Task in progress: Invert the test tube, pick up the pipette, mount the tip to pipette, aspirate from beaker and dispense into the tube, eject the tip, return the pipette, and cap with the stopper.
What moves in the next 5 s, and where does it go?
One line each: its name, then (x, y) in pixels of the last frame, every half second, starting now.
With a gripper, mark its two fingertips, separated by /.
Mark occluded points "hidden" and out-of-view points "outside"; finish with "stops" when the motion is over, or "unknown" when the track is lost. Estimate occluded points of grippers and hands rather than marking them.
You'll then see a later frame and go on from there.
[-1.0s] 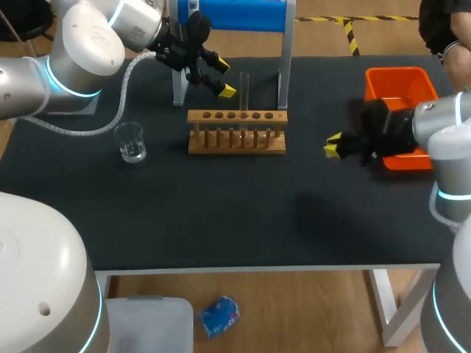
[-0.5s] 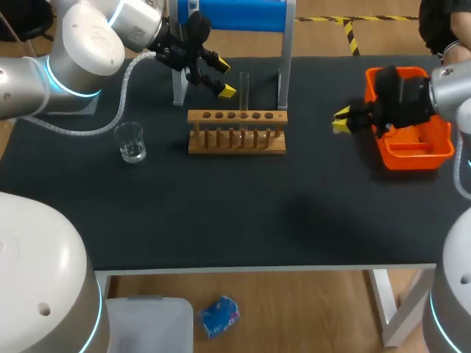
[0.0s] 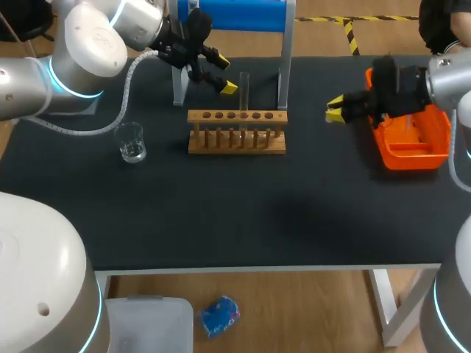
small white stopper: (329, 118) (302, 93) (275, 70) (269, 68) (258, 67) (248, 68) (246, 70) (245, 72) (244, 74) stops
robot's right gripper: (325, 116)/(326, 110) (299, 92)/(299, 86) (268, 67)/(268, 62) (266, 66)/(266, 61) (253, 65)/(252, 60) (244, 67)/(242, 62) (241, 68)/(240, 63) (240, 71)/(239, 66) (240, 73)/(238, 68) (239, 76)/(237, 72) (239, 80)/(238, 75)

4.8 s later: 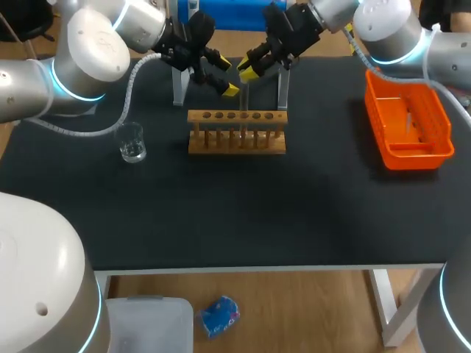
robot's right gripper: (239, 79)/(237, 74) (240, 81)/(238, 77) (243, 89)/(239, 78) (246, 90)/(239, 66) (247, 76)/(241, 57) (239, 67)/(239, 67) (236, 68)/(236, 67) (235, 69)/(235, 69) (234, 70)/(234, 70) (234, 69)/(234, 69) (237, 57)/(237, 57)

